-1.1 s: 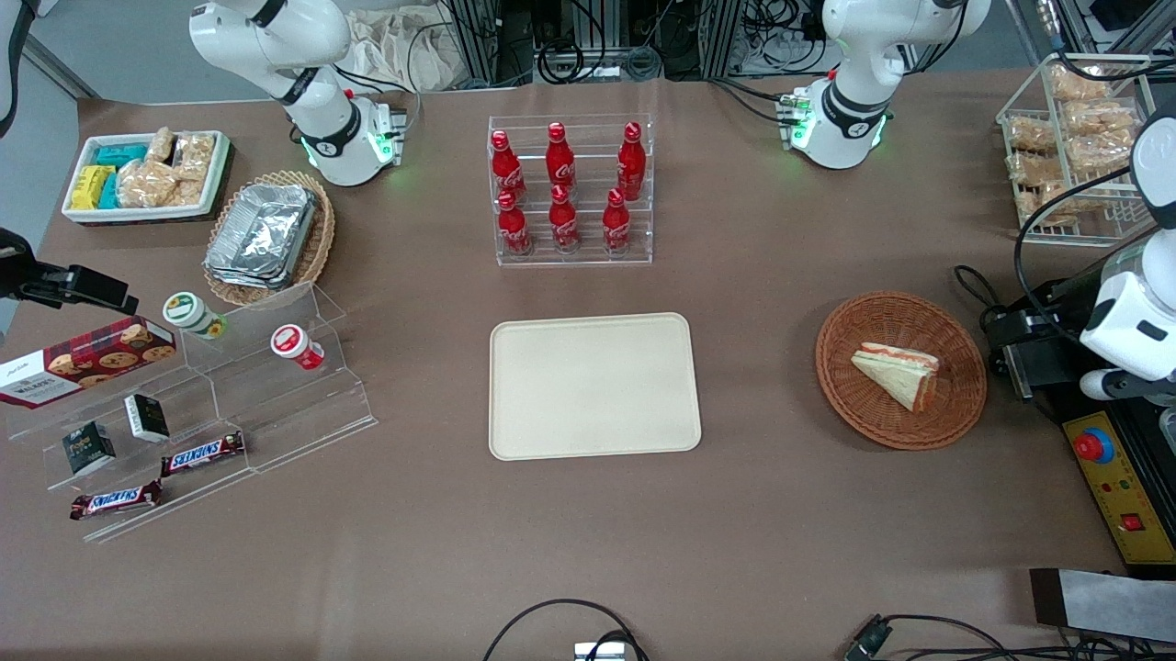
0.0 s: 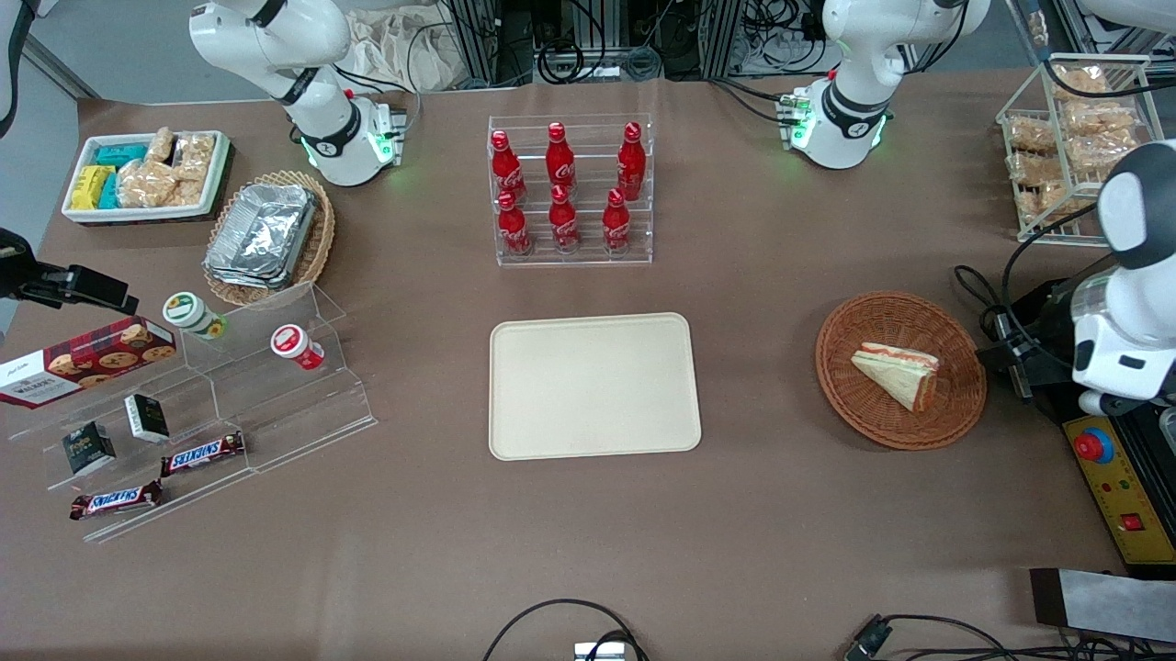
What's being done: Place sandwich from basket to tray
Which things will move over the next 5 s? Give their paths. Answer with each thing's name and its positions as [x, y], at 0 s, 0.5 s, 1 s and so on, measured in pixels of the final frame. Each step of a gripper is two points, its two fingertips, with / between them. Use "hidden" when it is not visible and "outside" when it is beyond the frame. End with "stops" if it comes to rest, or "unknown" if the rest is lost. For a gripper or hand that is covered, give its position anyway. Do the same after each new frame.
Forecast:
triangular wrapped sandwich: [899, 375] [899, 375] [899, 375] [898, 374] [897, 373] [917, 363] [924, 345] [843, 349] hidden hidden hidden
gripper: [981, 355]/[1036, 325] [939, 370]/[979, 336] [920, 380]/[955, 346] [907, 391]/[941, 358] [901, 386]/[926, 363] [923, 376]/[937, 365] [958, 340]/[972, 336] [792, 371]/[806, 371] [685, 394]/[697, 395] [651, 395]/[661, 395] [649, 391]/[675, 392]

